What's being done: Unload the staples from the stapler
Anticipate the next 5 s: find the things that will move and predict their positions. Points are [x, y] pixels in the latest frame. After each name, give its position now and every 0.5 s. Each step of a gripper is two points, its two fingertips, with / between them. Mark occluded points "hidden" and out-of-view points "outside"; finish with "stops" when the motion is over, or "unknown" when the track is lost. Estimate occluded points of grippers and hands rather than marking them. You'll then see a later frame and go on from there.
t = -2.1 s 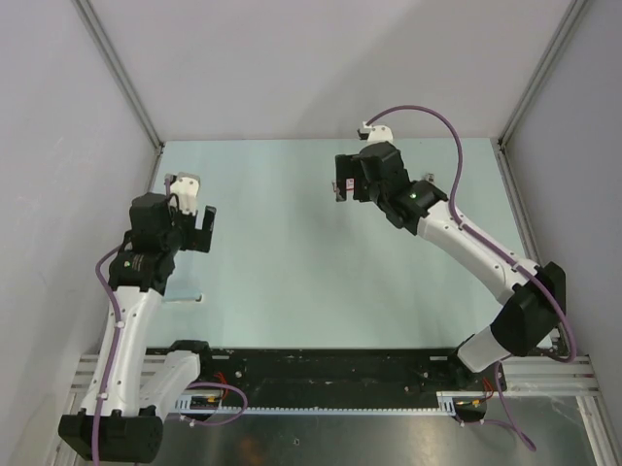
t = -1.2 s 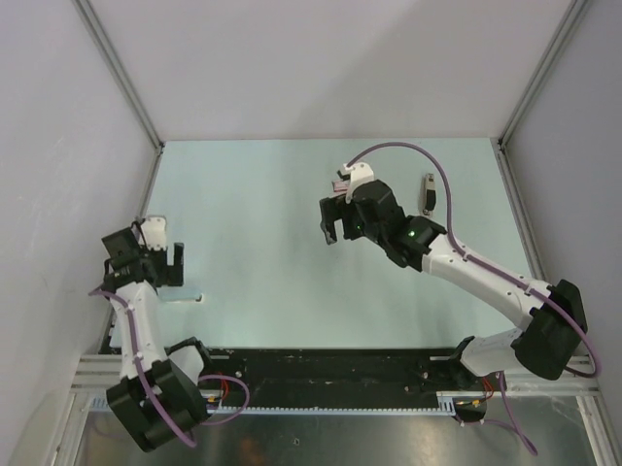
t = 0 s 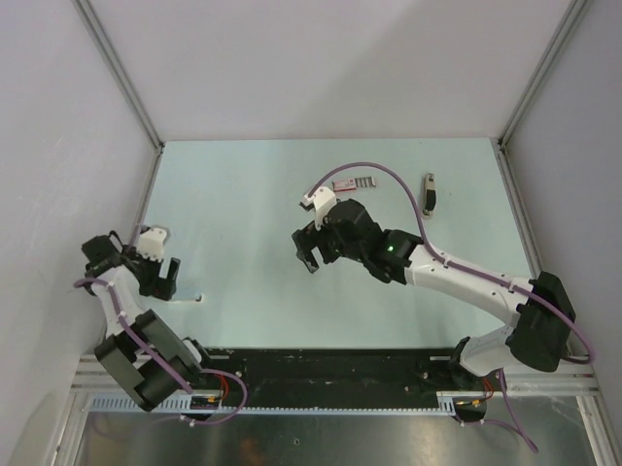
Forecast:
light blue stapler: [183, 295] [183, 295] [185, 292] [199, 285] [224, 281] [259, 282] [262, 282] [262, 282] [261, 282] [263, 273] [267, 245]
robot's left gripper: [143, 280]/[174, 289] [145, 291]/[172, 306] [159, 283]/[179, 298] [167, 288]/[176, 297] [211, 278]/[216, 287] [246, 266]/[254, 292] [188, 210]/[220, 227] [198, 240]/[229, 252] [202, 245]/[232, 255] [201, 243]/[231, 252] [224, 245]/[241, 254]
robot's right gripper: [299, 254]/[323, 233] [301, 254]/[325, 235] [301, 254]/[322, 238] [306, 258]/[322, 245] [317, 260]/[331, 250] [322, 269]/[340, 256] [295, 288]/[314, 267] [265, 293]/[279, 270] [268, 288]/[274, 279] [264, 281]/[270, 274] [273, 241]/[282, 242]

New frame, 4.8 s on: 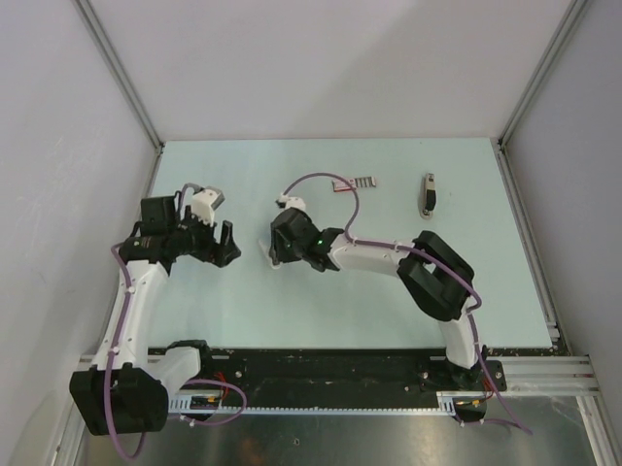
light blue stapler: [271, 251] [259, 231] [246, 234] [248, 237] [244, 244] [242, 251] [247, 257] [245, 259] [243, 265] [229, 275] [225, 278]
short grey staple piece: hidden hidden hidden hidden hidden hidden [222, 300] [219, 317] stops
robot's left gripper: [216, 241]/[239, 252] [236, 254]/[249, 261] [238, 257]/[248, 263] [238, 256]/[238, 256] [223, 259]/[223, 259] [209, 263]/[209, 263] [214, 263]/[214, 263] [224, 254]/[233, 266] [190, 208]/[222, 222] [173, 215]/[206, 220] [168, 223]/[201, 224]
robot's right gripper: [272, 253]/[281, 252] [262, 232]/[269, 235] [249, 243]/[256, 247] [246, 250]/[253, 253] [247, 261]/[254, 263] [249, 277]/[256, 275] [249, 286]/[255, 284] [247, 273]/[253, 271] [251, 279]/[259, 276] [235, 291]/[243, 286] [231, 297]/[251, 285]

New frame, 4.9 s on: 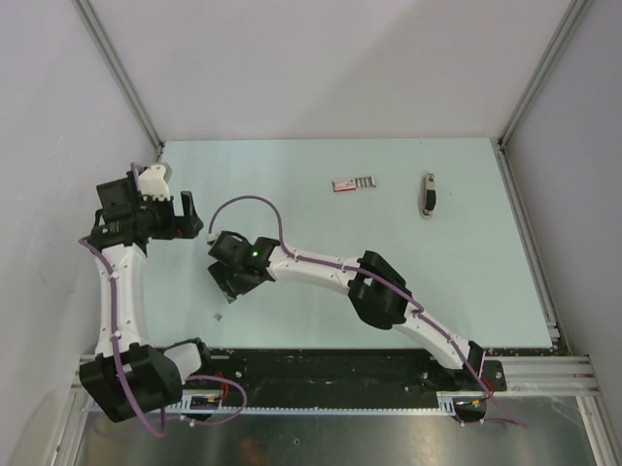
beige and black stapler: [429, 195] [429, 195] [429, 195] [428, 195] [416, 200] [342, 240] [323, 232] [310, 229] [311, 231] [312, 235] [319, 240]
robot's left gripper: [168, 223]/[201, 223] [187, 223]/[219, 228] [223, 231]/[252, 242] [238, 231]/[266, 245] [243, 233]/[270, 248] [274, 240]/[294, 257] [288, 245]/[305, 263] [294, 253]/[304, 264] [293, 255]/[293, 255] [281, 249]/[282, 250] [277, 236]/[277, 236]
robot's right gripper: [231, 298]/[250, 285] [297, 203]/[328, 198] [415, 175]/[443, 183] [420, 196]/[439, 201] [416, 203]/[424, 206] [335, 241]/[343, 243] [317, 235]/[323, 239] [302, 232]/[308, 237] [296, 242]/[302, 246] [304, 253]/[310, 255] [319, 265]/[325, 264]

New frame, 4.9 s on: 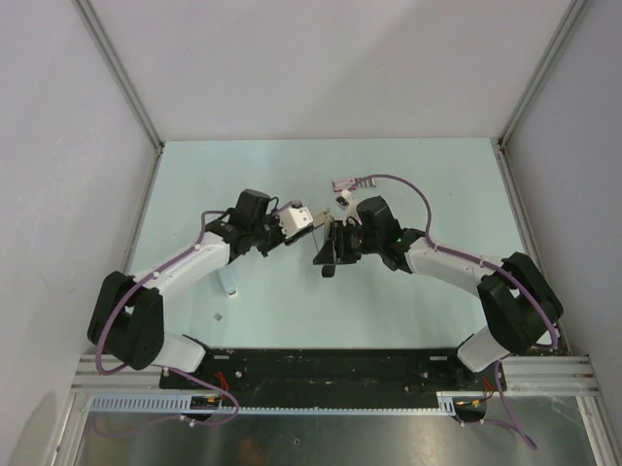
beige and black stapler: [319, 237] [321, 248] [321, 252] [325, 253] [306, 242] [286, 234] [276, 233] stops
red and white staple box: [354, 183] [354, 183] [354, 183] [354, 183] [354, 183] [354, 183] [354, 183] [354, 183] [354, 183] [354, 183] [359, 200]
robot's left gripper: [279, 238]/[279, 239] [274, 233]/[274, 233] [269, 228]/[269, 228] [278, 229]/[283, 242] [226, 203]/[246, 213] [227, 225]/[245, 231] [226, 227]/[244, 234] [225, 222]/[243, 230] [225, 216]/[243, 222] [223, 215]/[242, 222] [215, 219]/[236, 227]
robot's right gripper: [316, 261]/[322, 260] [326, 277]/[332, 274] [330, 284]/[336, 281] [321, 257]/[328, 256] [305, 229]/[313, 227] [280, 230]/[287, 226] [264, 228]/[283, 218] [324, 153]/[346, 151] [344, 167]/[363, 166] [348, 173]/[365, 173] [356, 191]/[372, 192]

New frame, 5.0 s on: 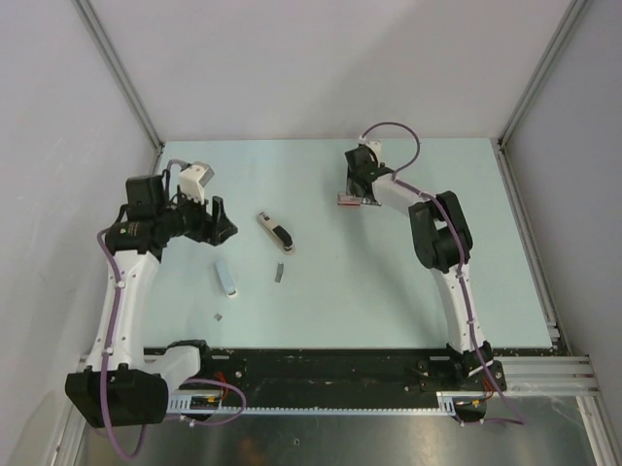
red and white staple box: [359, 200] [353, 240] [347, 272] [345, 285] stops
robot's left gripper: [215, 220]/[236, 228] [209, 232]/[231, 241] [207, 236]/[229, 247] [236, 249]/[256, 263] [267, 257]/[284, 267] [277, 260]/[293, 267] [281, 261]/[290, 265] [278, 266]/[285, 270] [282, 269]/[284, 271] [293, 263]/[295, 264] [309, 261]/[312, 263]
robot's right gripper: [356, 191]/[372, 192] [351, 230]/[367, 231] [342, 273]/[358, 274] [341, 252]/[360, 254] [359, 255]/[378, 259] [351, 255]/[369, 257] stops

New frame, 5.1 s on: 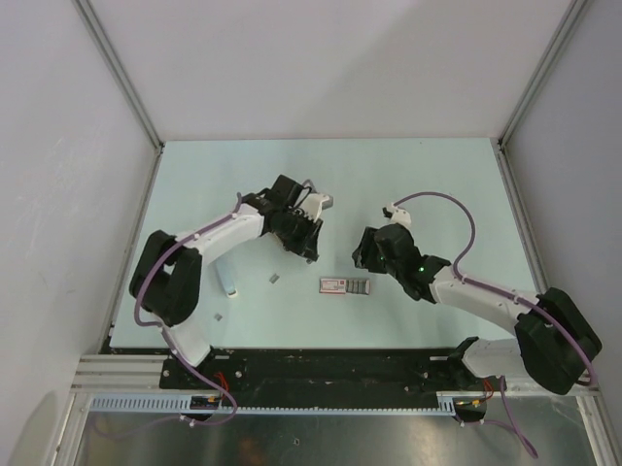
short grey staple piece: [311, 260] [316, 217] [317, 210] [318, 213] [318, 214] [316, 214] hidden hidden hidden hidden hidden
robot's left gripper: [314, 257]/[316, 258] [318, 213]/[319, 213] [318, 207]/[319, 207] [318, 211]/[319, 211] [318, 213]/[319, 213] [316, 212]/[317, 212] [315, 214]/[316, 214] [300, 203]/[306, 206] [288, 222]/[297, 227] [287, 229]/[296, 235] [287, 230]/[296, 235]
robot's right gripper: [354, 254]/[369, 256] [333, 240]/[345, 239] [320, 226]/[325, 224] [308, 223]/[311, 220] [306, 221]/[309, 219] [304, 219]/[305, 218] [317, 219]/[318, 219] [335, 256]/[337, 256] [362, 300]/[365, 300] [351, 295]/[354, 295] [349, 295]/[352, 295]

